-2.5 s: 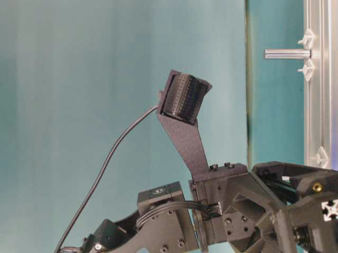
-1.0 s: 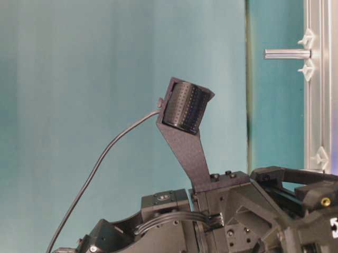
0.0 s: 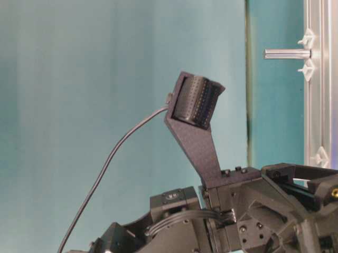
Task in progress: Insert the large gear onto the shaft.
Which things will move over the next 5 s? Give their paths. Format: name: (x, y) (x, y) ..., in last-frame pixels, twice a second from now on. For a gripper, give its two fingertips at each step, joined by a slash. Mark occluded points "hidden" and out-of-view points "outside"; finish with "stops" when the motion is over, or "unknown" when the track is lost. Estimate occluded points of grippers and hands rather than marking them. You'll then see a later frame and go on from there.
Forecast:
large blue gear: hidden hidden hidden (299, 129) (251, 82) (256, 58) (258, 54) (260, 51) (261, 49) (261, 49) (259, 51)
black robot gripper: outside outside outside (296, 141)/(283, 129) (247, 87)/(231, 84) (256, 61)/(241, 59) (258, 56)/(243, 55) (259, 51)/(245, 51) (260, 48)/(246, 49) (259, 48)/(246, 49) (258, 50)/(245, 51)

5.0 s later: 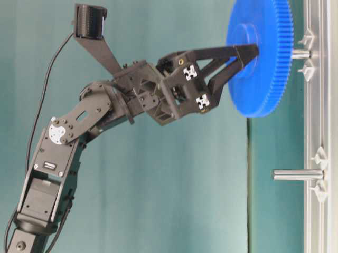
large blue gear: (259, 51) (259, 53) (273, 47) (271, 47) (269, 48) (265, 54) (265, 54) (265, 54) (264, 55) (265, 55) (287, 54)
black robot gripper: (258, 50)/(245, 51) (259, 53)/(245, 54) (273, 45)/(254, 47) (270, 45)/(253, 48) (268, 46)/(251, 49) (263, 52)/(249, 54) (263, 53)/(249, 54) (263, 53)/(249, 55) (262, 55)/(249, 55) (259, 52)/(250, 53) (265, 63)/(255, 63)

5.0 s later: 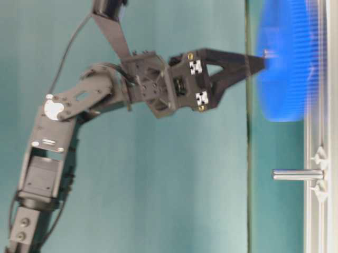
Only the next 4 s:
large blue gear: (287, 54) (301, 54) stops
black robot gripper: (265, 63)/(255, 63) (235, 64)/(227, 64) (209, 103)/(200, 103) (183, 137)/(173, 134) (174, 179)/(168, 174) (165, 229)/(160, 212) (149, 251)/(146, 229) (148, 243)/(145, 223) (147, 237)/(145, 218)

